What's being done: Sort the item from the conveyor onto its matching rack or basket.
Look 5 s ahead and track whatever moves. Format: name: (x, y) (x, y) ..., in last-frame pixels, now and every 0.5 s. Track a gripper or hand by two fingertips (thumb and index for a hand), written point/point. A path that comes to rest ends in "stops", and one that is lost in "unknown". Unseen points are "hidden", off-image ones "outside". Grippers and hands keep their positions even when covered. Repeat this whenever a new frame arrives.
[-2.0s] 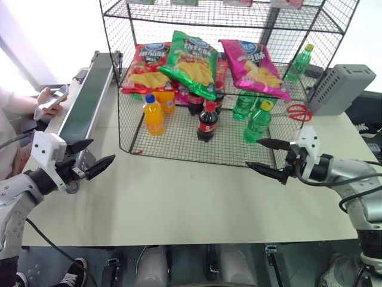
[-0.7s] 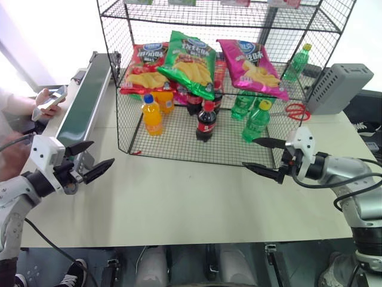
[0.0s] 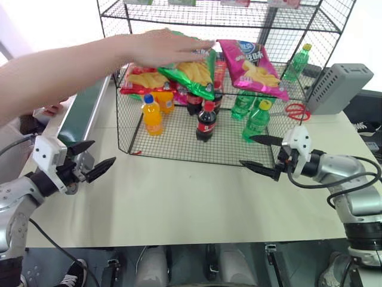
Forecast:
pink chip bag: (252, 68) (259, 73) (119, 51) (61, 54) (77, 50) (84, 62) (91, 74) (82, 93) (73, 113) (63, 135) (54, 159)
left gripper: (95, 141)/(116, 157) (99, 142)/(119, 158) (100, 145)/(120, 163) (104, 151)/(122, 170) (103, 157)/(120, 174) (98, 157)/(117, 174) (93, 157)/(113, 174) (66, 159)/(89, 178) (37, 165)/(60, 187) (30, 164)/(51, 190) (35, 162)/(51, 184)
right gripper: (249, 138)/(239, 161) (247, 133)/(237, 157) (248, 133)/(238, 157) (247, 133)/(237, 157) (243, 134)/(234, 158) (239, 137)/(231, 161) (235, 141)/(229, 164) (221, 140)/(216, 165) (205, 139)/(202, 166) (198, 138)/(193, 165) (202, 135)/(197, 163)
human hand on the right: (204, 57)/(215, 43) (236, 62)/(242, 54) (98, 1)/(110, 0) (53, 31)/(54, 14) (62, 42)/(64, 28) (60, 59)/(61, 46) (58, 77)/(57, 65) outside outside (30, 147)/(27, 155) (30, 147)/(28, 155)
human hand on the left: (47, 90)/(66, 99) outside (50, 88)/(67, 99) (43, 90)/(63, 99) (43, 90)/(62, 99) (42, 90)/(61, 98) (42, 91)/(59, 97) (41, 87)/(59, 93) (44, 88)/(61, 95) stops

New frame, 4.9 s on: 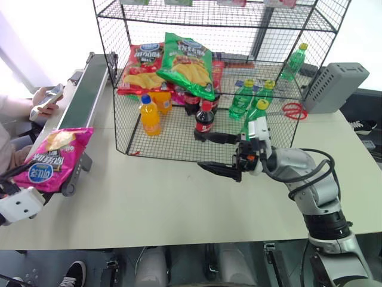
pink chip bag: (54, 160) (52, 158) (95, 173) (143, 176) (159, 162) (169, 157) (198, 140) (263, 78) (269, 61) (259, 56) (258, 63)
left gripper: (36, 161)/(53, 187) (31, 162)/(45, 176) (86, 162)/(86, 167) (130, 156)/(127, 159) (142, 140)/(139, 144) (143, 138)/(140, 140) (141, 145)/(135, 137) (154, 148)/(145, 131) (158, 150)/(146, 131) (158, 152)/(144, 131) (159, 155)/(143, 132)
right gripper: (201, 135)/(197, 163) (203, 134)/(198, 163) (209, 143)/(206, 171) (204, 157)/(209, 180) (197, 167)/(199, 189) (194, 174)/(193, 184) (213, 160)/(212, 163) (266, 102)/(264, 106) (277, 81)/(277, 82) (278, 68)/(280, 67) (281, 71)/(284, 69)
human hand on the right: (30, 147)/(27, 155) (31, 147)/(28, 155) (31, 147)/(28, 155) (27, 150)/(26, 158) (28, 141)/(31, 146) (38, 127)/(33, 111) (39, 126)/(36, 111) (35, 135)/(31, 127) (33, 140)/(29, 139) (32, 145)/(28, 151) (31, 147)/(28, 155)

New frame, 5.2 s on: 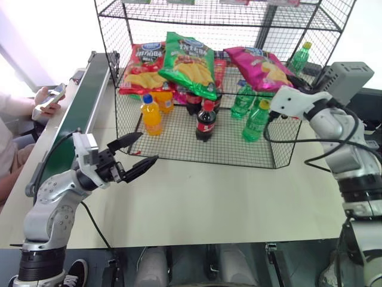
pink chip bag: (260, 69) (267, 67) (260, 66) (257, 63) (248, 61) (249, 61) (256, 60) (260, 59) (264, 58) (264, 59) (263, 64)
left gripper: (159, 156)/(143, 133) (162, 154)/(146, 132) (161, 157)/(146, 135) (162, 157)/(147, 135) stops
right gripper: (282, 77)/(285, 74) (289, 76)/(292, 74) (273, 72)/(303, 53) (260, 84)/(284, 59) (254, 79)/(272, 65) (260, 71)/(288, 65) (267, 68)/(313, 60) (269, 68)/(316, 62) (272, 68)/(318, 64) (267, 73)/(305, 63) (245, 94)/(270, 63)

